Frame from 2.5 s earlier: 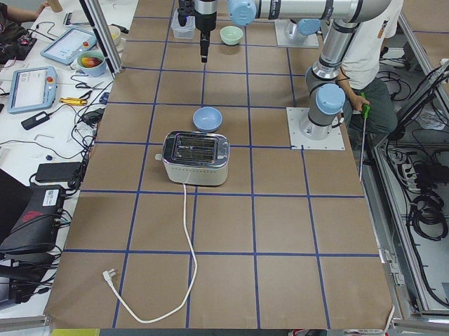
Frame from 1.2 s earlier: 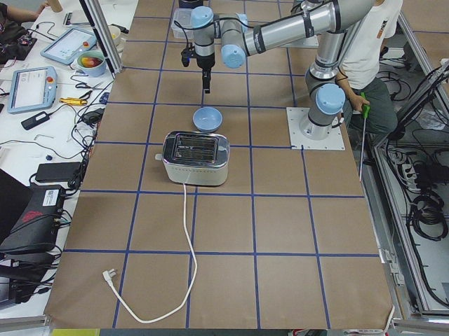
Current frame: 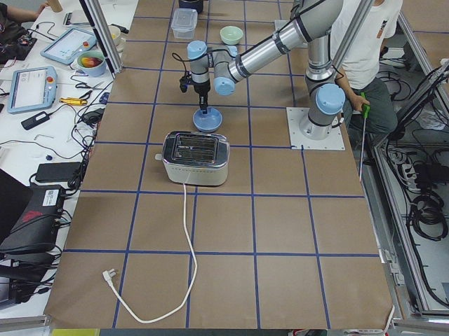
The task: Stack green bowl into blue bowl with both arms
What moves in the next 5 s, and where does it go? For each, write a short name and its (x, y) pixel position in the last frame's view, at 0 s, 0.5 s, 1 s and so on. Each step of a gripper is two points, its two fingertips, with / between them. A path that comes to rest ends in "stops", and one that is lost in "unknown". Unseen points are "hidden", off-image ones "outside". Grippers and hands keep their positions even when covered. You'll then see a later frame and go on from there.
blue bowl: (208, 119) (201, 113) (205, 86) (210, 66) stops
robot's left gripper: (206, 114)/(206, 108) (203, 108)/(203, 108) (204, 73)/(205, 73) (212, 58)/(212, 57) (209, 59)/(210, 55) (193, 67)/(195, 54) (199, 73)/(203, 61) (205, 62)/(207, 49) (207, 58)/(208, 45) stops
robot's right gripper: outside outside outside outside outside outside outside (225, 17)/(224, 9) (231, 29)/(232, 22) (235, 35)/(235, 30) (236, 32)/(236, 31)

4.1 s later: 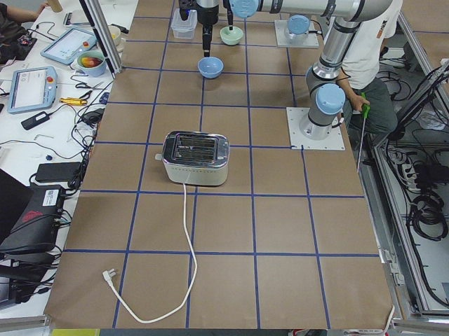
green bowl: (232, 35) (232, 35) (228, 32) (220, 28) (209, 34) (206, 44) (209, 54) (210, 58) (210, 62) stops
robot's right gripper: (233, 32)/(233, 24) (235, 35)/(235, 31) (235, 31)/(235, 30) (224, 25)/(224, 24) (210, 28)/(210, 28) (212, 44)/(212, 44) (213, 51)/(213, 50) (212, 55)/(212, 55) (211, 57)/(212, 54) (205, 48)/(208, 40) (206, 23)/(209, 13)

